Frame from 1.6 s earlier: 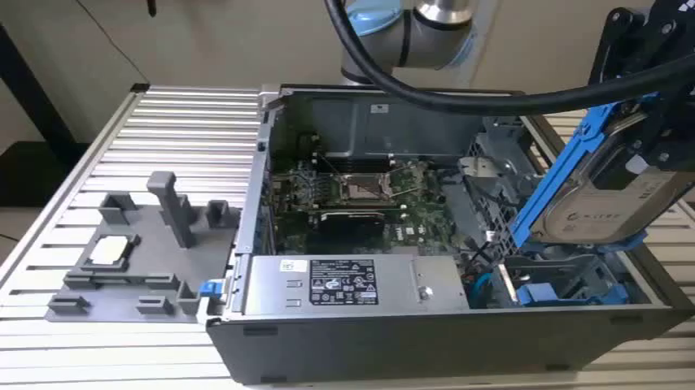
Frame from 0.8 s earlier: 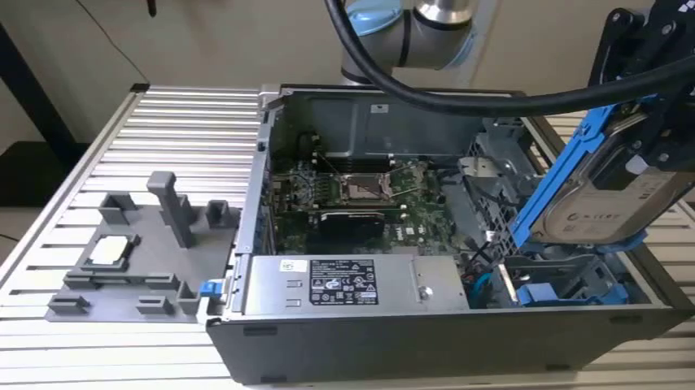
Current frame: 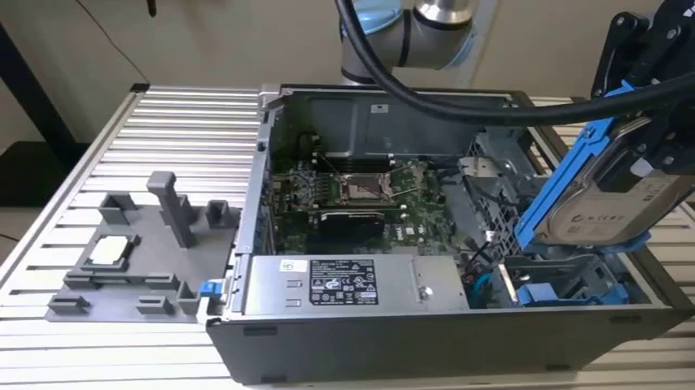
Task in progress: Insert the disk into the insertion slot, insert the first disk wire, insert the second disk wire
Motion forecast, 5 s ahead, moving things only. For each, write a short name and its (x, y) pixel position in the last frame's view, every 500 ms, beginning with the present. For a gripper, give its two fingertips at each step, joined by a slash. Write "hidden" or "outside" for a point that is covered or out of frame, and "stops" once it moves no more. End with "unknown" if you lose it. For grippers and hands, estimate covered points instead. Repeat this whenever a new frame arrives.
hard disk in blue caddy: (622, 175) (623, 180) (624, 184) (625, 189) (626, 193) (624, 199) (618, 205) (613, 211) (609, 217) (606, 220) (604, 222)
gripper: (594, 166)/(611, 186) (597, 169)/(614, 189) (600, 173)/(617, 193) (601, 178)/(617, 198) (598, 183)/(614, 203) (594, 188)/(610, 208) (590, 194)/(605, 214) (586, 201)/(600, 221) (581, 208)/(595, 228) (577, 212)/(591, 232) (574, 212)/(588, 231)

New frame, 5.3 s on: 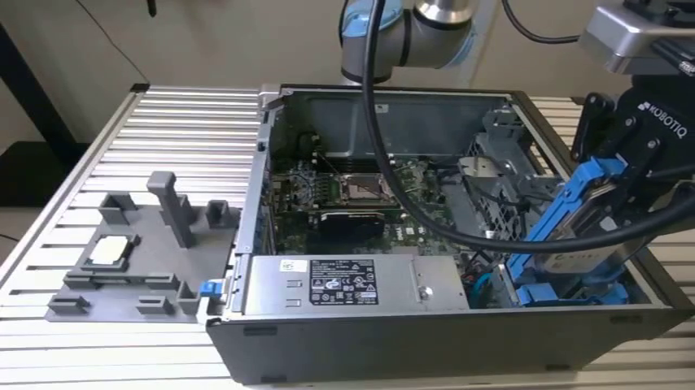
hard disk in blue caddy: (603, 223) (600, 226) (597, 231) (594, 237) (590, 243) (586, 248) (583, 252) (569, 267) (545, 290) stops
gripper: (575, 213)/(588, 232) (572, 215)/(585, 235) (568, 219)/(580, 238) (563, 224)/(575, 243) (559, 230)/(571, 249) (555, 235)/(567, 254) (552, 240)/(563, 259) (552, 241)/(563, 260) (550, 237)/(565, 263) (555, 230)/(571, 256) (563, 221)/(579, 247)

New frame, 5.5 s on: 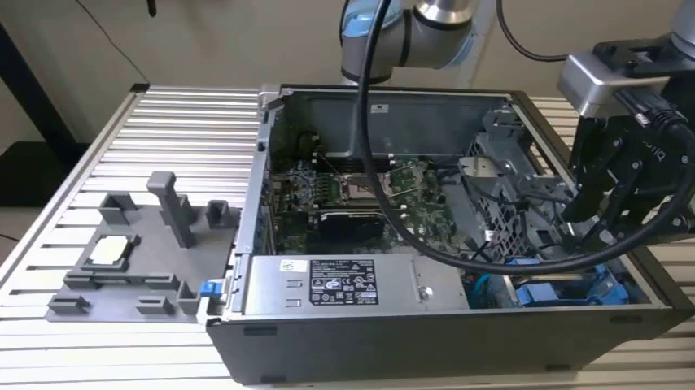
gripper: (574, 217)/(591, 243) (583, 212)/(600, 238) (584, 208)/(601, 234) (584, 203)/(601, 228) (580, 197)/(597, 221) (578, 197)/(596, 221) (577, 197)/(595, 220) (579, 197)/(597, 220) (579, 197)/(597, 220) (580, 199)/(596, 219) (585, 205)/(590, 212)

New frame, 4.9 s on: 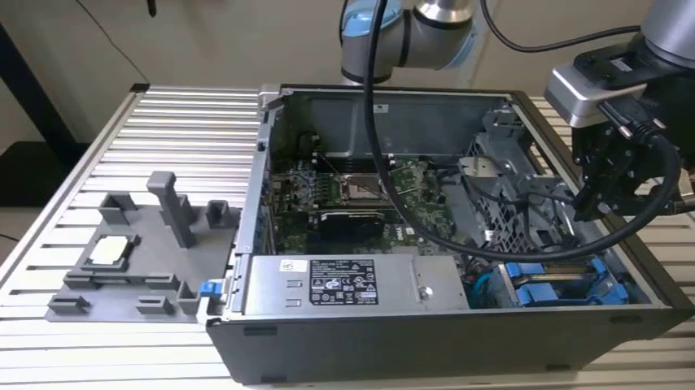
gripper: (585, 205)/(590, 213) (585, 206)/(590, 213) (583, 209)/(588, 216) (588, 211)/(594, 219) (590, 214)/(595, 221) (587, 217)/(592, 224) (583, 220)/(588, 227) (580, 224)/(585, 231) (579, 229)/(583, 236) (580, 235)/(584, 243) (579, 240)/(583, 247)

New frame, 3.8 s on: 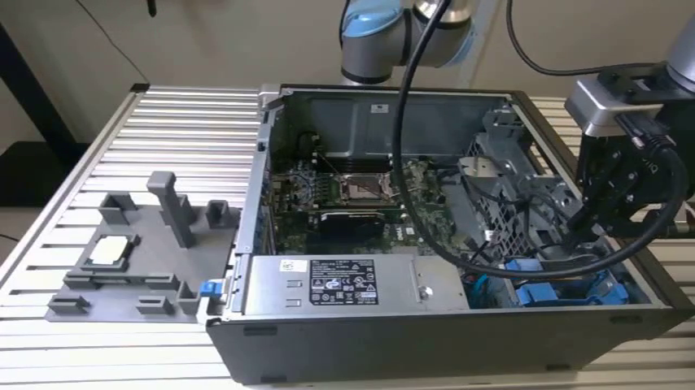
gripper: (579, 227)/(584, 234) (579, 233)/(584, 240) (579, 238)/(583, 246) (581, 241)/(585, 249) (579, 245)/(583, 252) (580, 247)/(584, 255) (580, 248)/(584, 256) (580, 250)/(584, 257) (580, 250)/(584, 258) (579, 252)/(583, 260) (576, 256)/(579, 263)

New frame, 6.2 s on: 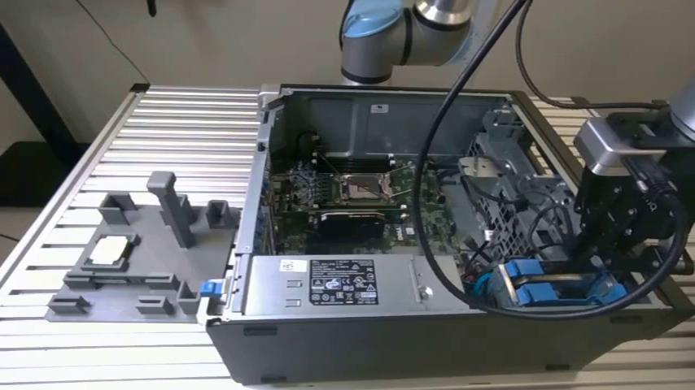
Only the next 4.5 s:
gripper: (576, 251)/(583, 264) (585, 240)/(593, 254) (595, 230)/(603, 243) (604, 219)/(613, 233) (606, 218)/(615, 231) (604, 214)/(613, 228) (594, 202)/(602, 215) (586, 192)/(594, 204) (585, 191)/(592, 203) (573, 191)/(580, 203)

